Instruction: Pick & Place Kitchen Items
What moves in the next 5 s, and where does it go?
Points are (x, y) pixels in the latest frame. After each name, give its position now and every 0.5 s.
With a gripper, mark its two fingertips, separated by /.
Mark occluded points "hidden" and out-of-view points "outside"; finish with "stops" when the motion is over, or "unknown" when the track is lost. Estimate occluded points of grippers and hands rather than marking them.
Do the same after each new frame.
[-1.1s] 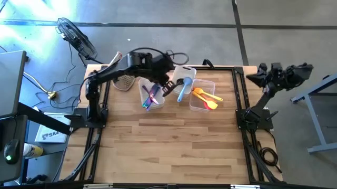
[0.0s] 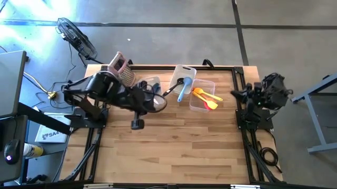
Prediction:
robot's left gripper: (156, 110)/(156, 110) (147, 113)/(147, 113) (143, 116)/(143, 116) (142, 112)/(142, 112) (142, 113)/(142, 113) (141, 116)/(141, 116) (132, 112)/(132, 112) (131, 119)/(131, 119) (132, 124)/(132, 124) (134, 120)/(134, 120) (134, 120)/(134, 120)
robot's right gripper: (231, 91)/(231, 91) (221, 105)/(221, 105) (219, 103)/(219, 103) (216, 106)/(216, 106) (213, 112)/(213, 112) (213, 113)/(213, 113) (210, 113)/(210, 113) stops

